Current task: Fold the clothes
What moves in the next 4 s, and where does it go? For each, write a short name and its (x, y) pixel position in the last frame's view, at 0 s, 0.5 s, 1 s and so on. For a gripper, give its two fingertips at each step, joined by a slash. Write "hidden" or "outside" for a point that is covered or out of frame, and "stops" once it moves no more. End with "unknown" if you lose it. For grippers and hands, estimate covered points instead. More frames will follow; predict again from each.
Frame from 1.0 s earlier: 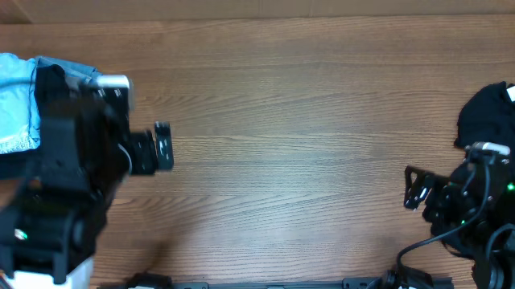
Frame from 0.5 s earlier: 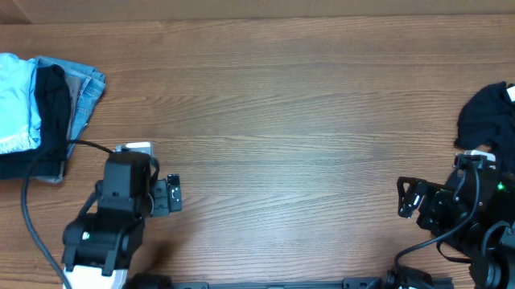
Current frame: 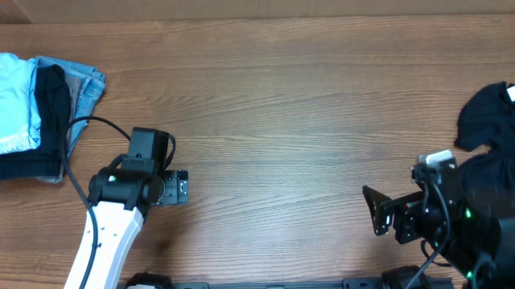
robot's left gripper: (132, 190)/(176, 188) (138, 196)/(180, 195) (138, 196)/(180, 195) (138, 196)/(180, 195) (137, 196)/(179, 195) (124, 179)/(167, 169) (138, 171)/(179, 168) stops
robot's right gripper: (365, 187)/(411, 171) (352, 168)/(397, 153) (350, 172)/(393, 158) stops

